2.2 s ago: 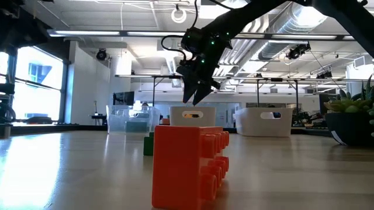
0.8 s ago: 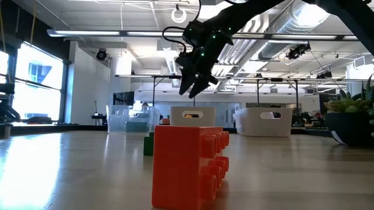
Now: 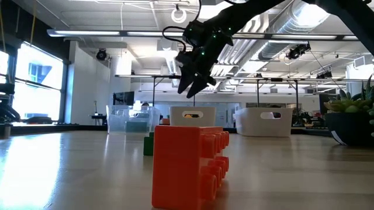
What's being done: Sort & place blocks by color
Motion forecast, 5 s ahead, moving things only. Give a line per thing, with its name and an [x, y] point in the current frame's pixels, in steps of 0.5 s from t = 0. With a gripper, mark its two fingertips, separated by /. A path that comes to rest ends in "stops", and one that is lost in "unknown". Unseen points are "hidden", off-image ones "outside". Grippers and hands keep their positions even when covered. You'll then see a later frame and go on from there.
green block: hidden hidden [75, 50] [101, 62] [127, 75] [133, 100] [131, 104] [126, 117] [123, 127] stops
robot's left gripper: outside outside [57, 60]/[56, 58] [96, 72]/[97, 71] [124, 84]/[125, 84] [128, 107]/[129, 108] [127, 110]/[128, 111] [126, 111]/[130, 111] [143, 89]/[147, 86] [140, 82]/[142, 78] [140, 80]/[142, 78]
robot's right gripper: [179, 93]/[187, 97] [180, 67]/[187, 74] [190, 59]/[196, 69] [199, 57]/[205, 69] [198, 55]/[205, 66] [220, 58]/[227, 67] [264, 34]/[264, 50] outside/[332, 20] outside outside outside

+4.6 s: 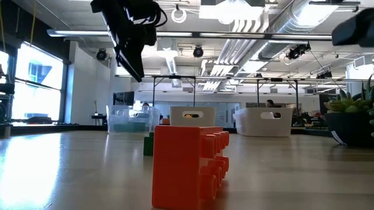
red block: hidden hidden [342, 116] [293, 102] [231, 85] [236, 85] [250, 90] [259, 95] [259, 97] hidden hidden
robot's left gripper: [140, 81]/[142, 78] [140, 80]/[142, 78] [142, 80]/[143, 77] [140, 80]/[141, 78] [143, 79]/[142, 78] [162, 70]/[161, 69] [167, 66]/[165, 64] [169, 64]/[167, 62] [173, 62]/[170, 59] [175, 88]/[171, 87] [176, 120]/[171, 121]
robot's right gripper: outside outside outside [266, 112]/[263, 111] [234, 92]/[235, 91] [238, 90]/[240, 89] [257, 94]/[259, 93] [262, 100]/[264, 100] [263, 102]/[266, 101] [260, 102]/[263, 102] [259, 103]/[263, 102]

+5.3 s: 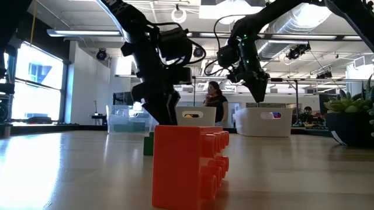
green block: hidden hidden hidden [159, 97] [145, 103] [131, 108] [132, 115] [136, 123] [137, 125] stops
robot's left gripper: [176, 129]/[170, 131] [177, 137]/[172, 139] [175, 135]/[173, 136] [162, 99]/[160, 100] [137, 95]/[138, 96] [129, 111]/[131, 112] [131, 112]/[134, 113] [124, 111]/[128, 112] [123, 87]/[127, 85] [103, 54]/[107, 47] [59, 35]/[60, 20]
robot's right gripper: [259, 103]/[262, 102] [257, 103]/[261, 102] [256, 103]/[260, 102] [254, 81]/[260, 83] [248, 61]/[255, 64] [246, 47]/[255, 52] [258, 27]/[269, 34] [261, 23]/[269, 30] [258, 25]/[263, 33] [248, 21]/[249, 29] [248, 20]/[247, 29]

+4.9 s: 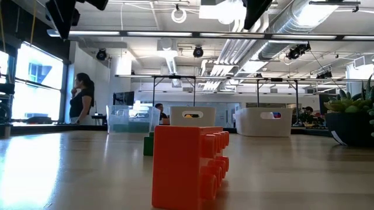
yellow block: hidden hidden hidden hidden hidden hidden hidden hidden hidden [152, 64] [173, 63]
robot's left gripper: [65, 38]/[67, 25] [34, 18]/outside outside outside outside outside outside outside [83, 52]/[75, 46] [152, 65]/[151, 64] [182, 65]/[182, 64]
robot's right gripper: [249, 21]/[247, 29] [248, 20]/[246, 29] [244, 19]/[243, 27] [242, 18]/[241, 26] [242, 17]/[241, 26] [242, 17]/[241, 26] [242, 17]/[241, 26] [242, 17]/[241, 26] [241, 17]/[242, 26] [231, 13]/[233, 23] [213, 8]/[222, 19]

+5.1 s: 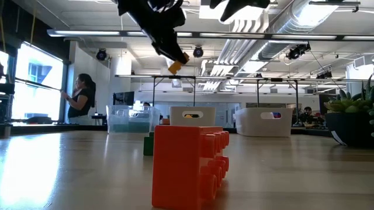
yellow block: [179, 63] [185, 82] [185, 102] [187, 113] [188, 115] [189, 116] [189, 116] [189, 116] [189, 116] hidden [189, 116]
long green block: [171, 145] [171, 145] [171, 145] [171, 145] [171, 145] [171, 145] [171, 145] [171, 145] [170, 144] [169, 143] [143, 102]
robot's left gripper: [184, 64]/[185, 63] [189, 80]/[190, 79] [188, 103]/[190, 103] [184, 105]/[188, 103] [164, 89]/[167, 88] [146, 53]/[150, 48] [128, 24]/[132, 15] [119, 11]/outside [115, 9]/outside [116, 16]/[120, 8] [119, 26]/[125, 21]
robot's right gripper: [212, 10]/[222, 20] [205, 23]/[217, 31] [184, 44]/[198, 53] [179, 44]/[194, 55] [182, 37]/[195, 52] [179, 46]/[190, 63] [174, 79]/[181, 92] [175, 100]/[181, 108] [189, 157]/[195, 151] [183, 150]/[187, 149] [150, 109]/[155, 110]

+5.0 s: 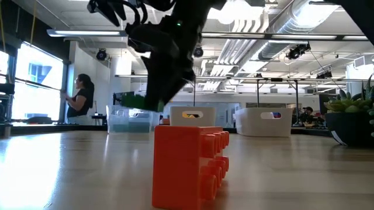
long green block: [143, 102] [144, 79] [153, 69] [157, 65] [160, 59] [155, 54] [152, 51] [150, 51] [140, 75] [138, 94] [138, 110]
robot's left gripper: [119, 26]/[125, 21] [132, 28]/[137, 18] [146, 48]/[150, 37] [152, 59]/[155, 45] [152, 62]/[155, 49] [152, 62]/[156, 49] [157, 60]/[159, 49] [159, 57]/[159, 52] [145, 78]/[146, 77] [140, 97]/[142, 95] [139, 106]/[143, 104]
robot's right gripper: [150, 109]/[155, 110] [148, 84]/[153, 84] [155, 73]/[160, 73] [161, 69]/[166, 68] [161, 64]/[167, 64] [156, 59]/[162, 59] [154, 57]/[160, 58] [156, 59]/[162, 59] [160, 66]/[175, 67] [176, 76]/[187, 75] [202, 79]/[214, 77]

